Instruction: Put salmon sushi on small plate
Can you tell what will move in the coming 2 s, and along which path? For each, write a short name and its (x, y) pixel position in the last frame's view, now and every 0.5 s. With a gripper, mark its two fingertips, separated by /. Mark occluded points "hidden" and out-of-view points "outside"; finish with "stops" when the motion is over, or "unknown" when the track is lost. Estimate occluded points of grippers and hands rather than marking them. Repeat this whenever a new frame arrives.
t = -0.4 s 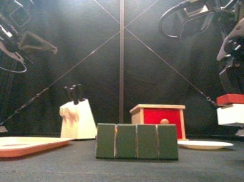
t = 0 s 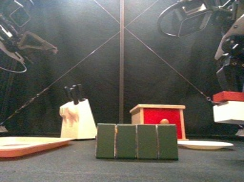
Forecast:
red and white salmon sushi: (239, 108) (211, 106) (208, 118) (205, 129) (203, 136)
right gripper: (243, 109)/(233, 107) (211, 111)/(205, 109) (208, 120)/(202, 118) (204, 129)/(199, 128) (202, 134)/(197, 133)

